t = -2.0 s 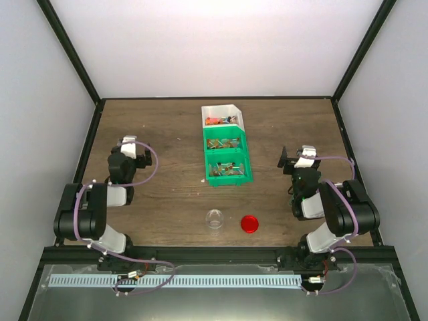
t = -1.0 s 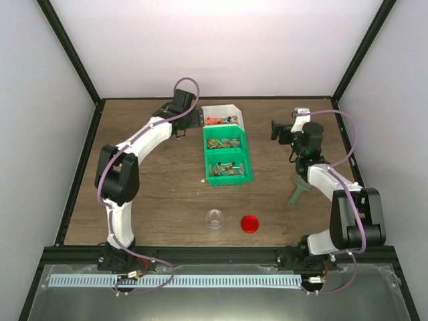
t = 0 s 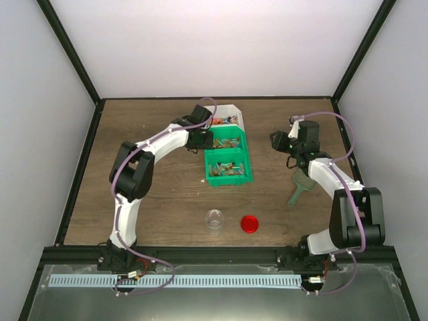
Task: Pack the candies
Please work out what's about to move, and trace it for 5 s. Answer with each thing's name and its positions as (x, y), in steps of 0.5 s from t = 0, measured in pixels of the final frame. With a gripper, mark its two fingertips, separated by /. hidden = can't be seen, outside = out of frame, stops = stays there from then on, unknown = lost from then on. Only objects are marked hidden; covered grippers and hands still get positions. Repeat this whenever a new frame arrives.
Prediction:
green and white candy bins: (226, 146) (224, 146) (220, 148) (219, 148) (216, 147) (214, 146) (214, 146) (214, 144) stops
robot's left gripper: (199, 144)/(211, 144) (203, 143)/(207, 143) (205, 139)/(207, 140) (190, 125)/(203, 126) (188, 134)/(202, 123) (193, 154)/(204, 142) (199, 155)/(206, 147) (194, 145)/(199, 142) (190, 137)/(202, 132) (183, 123)/(199, 117) (189, 142)/(200, 141)
robot's right gripper: (271, 135)/(280, 137) (270, 137)/(279, 140) (270, 138)/(278, 140) (268, 138)/(279, 142) (267, 141)/(281, 146) (267, 141)/(281, 147) (267, 142)/(281, 148) (267, 142)/(281, 148) (286, 140)/(302, 153) (297, 166)/(309, 182) (293, 168)/(302, 180)

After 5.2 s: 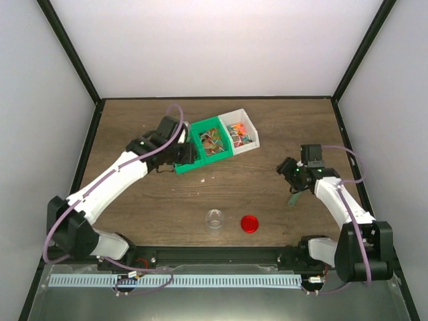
clear plastic jar: (214, 221) (214, 221) (214, 221) (214, 221) (213, 222) (211, 218) (201, 195) (204, 183) (204, 179) (205, 175) (205, 175)
robot's left gripper: (185, 153)/(197, 154) (199, 186)/(211, 191) (202, 205)/(214, 212) (201, 209)/(212, 216) (201, 211)/(210, 218) (204, 210)/(209, 214) (193, 188)/(199, 191) (192, 172)/(202, 177) (189, 161)/(204, 169) (184, 149)/(201, 157) (202, 130)/(226, 135)
robot's right gripper: (278, 167)/(289, 178) (265, 170)/(277, 180) (265, 169)/(276, 179) (264, 170)/(276, 180) (264, 170)/(275, 180) (264, 171)/(275, 181) (263, 171)/(275, 181) (263, 168)/(274, 178) (264, 162)/(277, 174) (274, 157)/(288, 167) (294, 185)/(306, 199)

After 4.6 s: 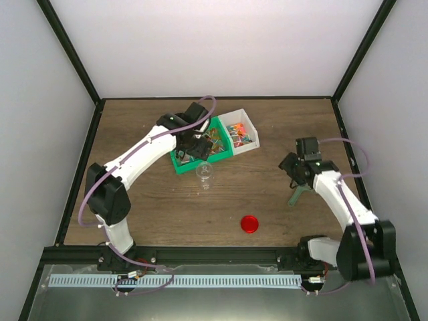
green slotted scoop: (303, 184) (303, 184) (303, 184) (276, 169) (250, 154) (240, 149) (239, 146) (239, 140) (241, 133) stops
robot's left gripper: (183, 145)/(206, 154) (204, 132)/(227, 137) (204, 139)/(227, 143) (204, 130)/(226, 127) (222, 126)/(239, 124) (227, 134)/(235, 133) (230, 134)/(232, 134) (225, 124)/(226, 123) (227, 126)/(228, 126) (231, 123)/(232, 122) (231, 126)/(232, 125)
robot's right gripper: (283, 163)/(295, 173) (293, 188)/(304, 200) (295, 192)/(300, 197) (277, 181)/(281, 183) (245, 170)/(249, 170) (238, 165)/(242, 163) (232, 167)/(243, 164) (247, 149)/(266, 149) (258, 144)/(261, 151) (253, 146)/(254, 151) (250, 145)/(251, 148)

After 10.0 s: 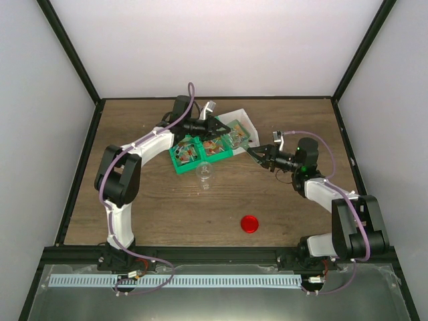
green slotted scoop: (239, 138) (239, 138) (239, 138) (240, 137) (242, 135) (246, 133) (248, 134) (246, 136) (244, 138) stops
robot's left gripper: (229, 131)/(230, 130) (229, 131)/(230, 130) (229, 131)/(230, 131) (228, 133)/(231, 130) (209, 129)/(218, 125) (191, 133)/(205, 131) (187, 133)/(199, 132) (192, 135)/(197, 134) stops
robot's right gripper: (248, 150)/(248, 151) (247, 150)/(247, 153) (247, 151)/(247, 152) (247, 151)/(247, 152) (255, 141)/(255, 143) (252, 133)/(252, 135) (252, 140)/(253, 142) (251, 135)/(251, 137) (251, 133)/(252, 135) (251, 140)/(252, 142) (249, 139)/(249, 141)

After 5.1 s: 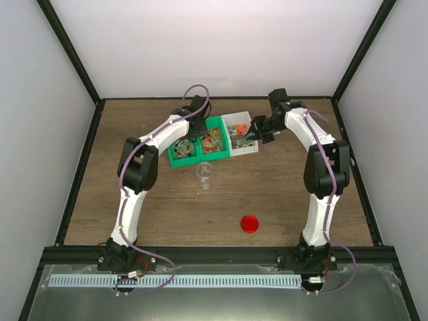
green slotted scoop: (243, 140) (242, 139) (241, 137) (239, 134) (237, 134) (237, 135) (237, 135) (237, 134) (235, 133) (234, 134) (234, 138)
robot's left gripper: (192, 132)/(197, 131) (192, 132)/(197, 131) (192, 132)/(196, 131) (191, 131)/(196, 130) (188, 129)/(192, 127) (188, 129)/(193, 128) (188, 129)/(193, 127) (188, 128)/(193, 127) (188, 129)/(193, 128) (187, 131)/(192, 130) (185, 140)/(194, 137)
robot's right gripper: (247, 138)/(248, 139) (245, 142)/(245, 144) (246, 142)/(247, 144) (240, 138)/(241, 140) (238, 142)/(238, 143) (240, 144)/(240, 146) (241, 146)/(241, 147) (241, 141)/(241, 142) (243, 143)/(243, 144) (241, 146)/(241, 148) (243, 150)/(243, 151)

